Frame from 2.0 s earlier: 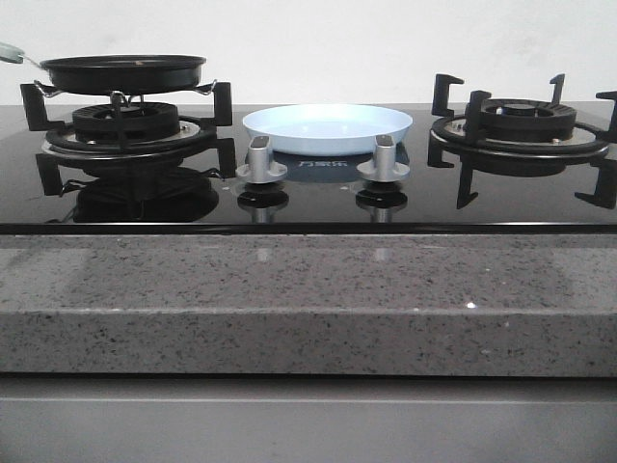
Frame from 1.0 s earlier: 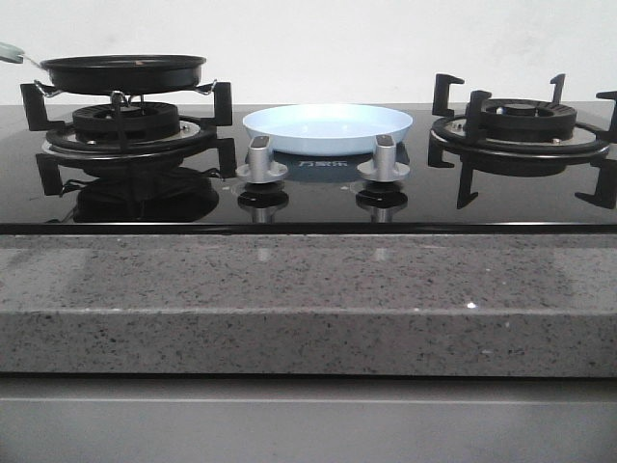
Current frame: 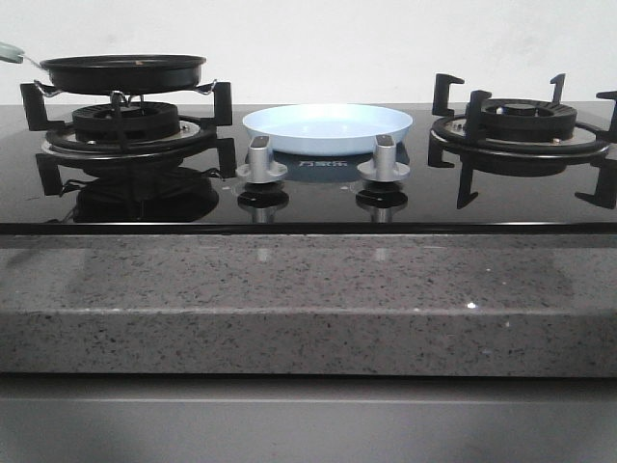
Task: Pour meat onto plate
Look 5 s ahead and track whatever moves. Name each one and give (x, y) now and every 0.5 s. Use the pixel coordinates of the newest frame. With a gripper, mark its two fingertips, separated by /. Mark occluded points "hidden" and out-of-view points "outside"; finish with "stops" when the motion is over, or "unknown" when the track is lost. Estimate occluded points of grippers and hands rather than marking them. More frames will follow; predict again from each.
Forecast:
light blue plate: (328, 128) (328, 128) (328, 128) (328, 128) (328, 128) (328, 128) (327, 128) (326, 128) (318, 110) (322, 52) (359, 47)
robot's right gripper: outside outside outside outside (381, 30)/(427, 36) (376, 88)/(420, 90) (375, 103)/(416, 107) (378, 121)/(399, 124) (380, 115)/(383, 115) (389, 11)/(391, 12) (455, 14)/(458, 15)

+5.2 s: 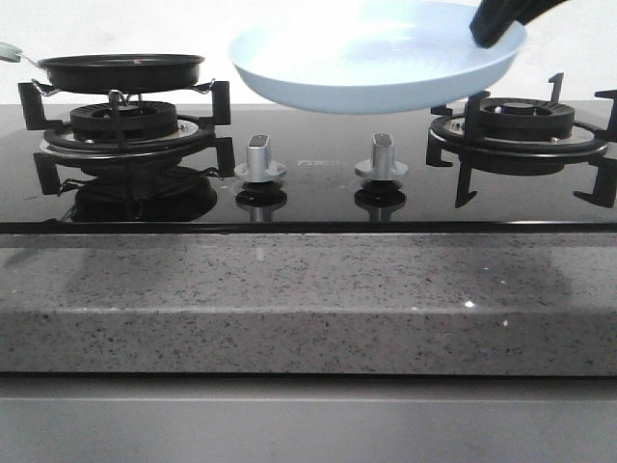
light blue plate: (377, 56) (353, 49) stops
black frying pan: (120, 73) (120, 73) (120, 73) (120, 73) (120, 73) (120, 73) (120, 73) (120, 73) (122, 70) (125, 66) (124, 38)
brown meat pieces: hidden hidden hidden hidden hidden hidden hidden hidden hidden (122, 62) (133, 33)
robot's right gripper: (471, 25)/(475, 26) (455, 35)/(458, 37) stops

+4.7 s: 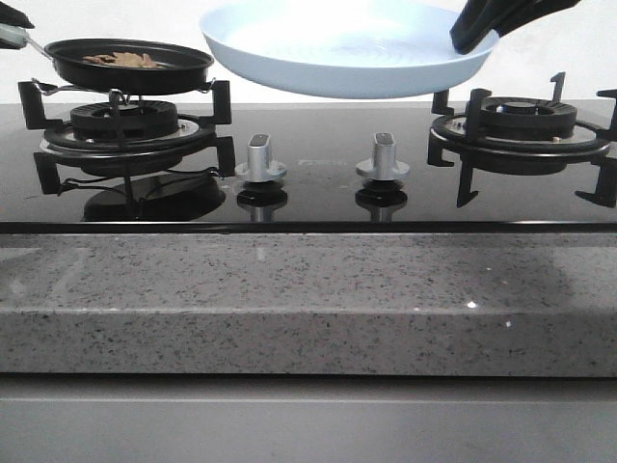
black frying pan: (125, 66) (124, 26) hidden hidden hidden (310, 9) (313, 9) (314, 3) (320, 2) (326, 1) hidden
brown meat pieces: (123, 62) (137, 21) hidden hidden hidden (314, 14) (314, 22) (315, 29) (317, 34) stops

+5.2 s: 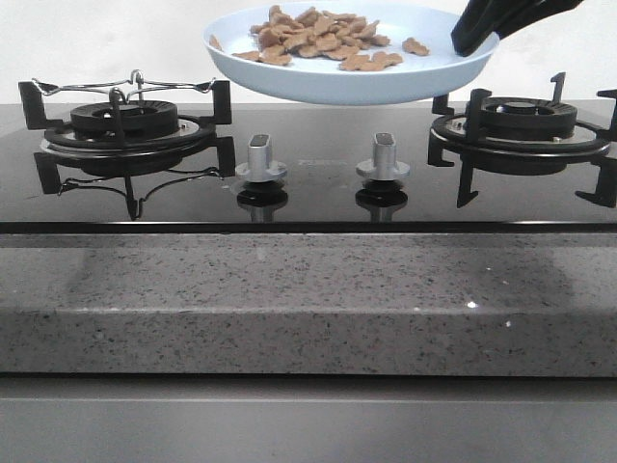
light blue plate: (351, 52) (351, 52) (351, 52) (351, 52) (351, 52) (351, 52) (349, 46) (347, 35) (343, 35) (333, 72) (322, 121)
black frying pan: hidden (141, 28) (136, 41) (129, 58) (125, 72) stops
brown meat pieces: (319, 39) (319, 39) (319, 39) (319, 39) (319, 39) (319, 39) (318, 33) (316, 24) (315, 25) (313, 64) (304, 114)
robot's left gripper: outside outside outside/(3, 22) outside/(0, 33) outside outside outside outside outside stops
robot's right gripper: (454, 35)/(458, 37) (454, 35)/(458, 37) (454, 35)/(458, 37) (454, 35)/(458, 37) (454, 35)/(458, 37) (454, 35)/(458, 37) (454, 35)/(458, 37) (454, 35)/(458, 37) outside (406, 63)/(409, 65) (391, 113)/(394, 114)

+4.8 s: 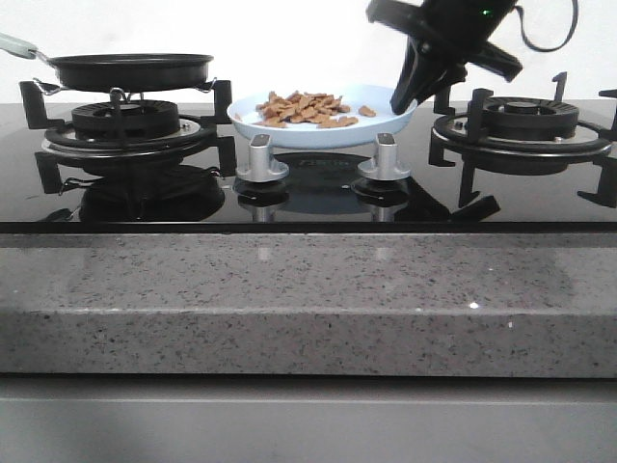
light blue plate: (323, 117) (321, 130) (320, 137) stops
brown meat pieces: (304, 110) (305, 123) (306, 129) stops
robot's right gripper: (393, 101)/(396, 103) (386, 119)/(397, 124) (403, 23)/(431, 32) outside outside outside outside outside stops

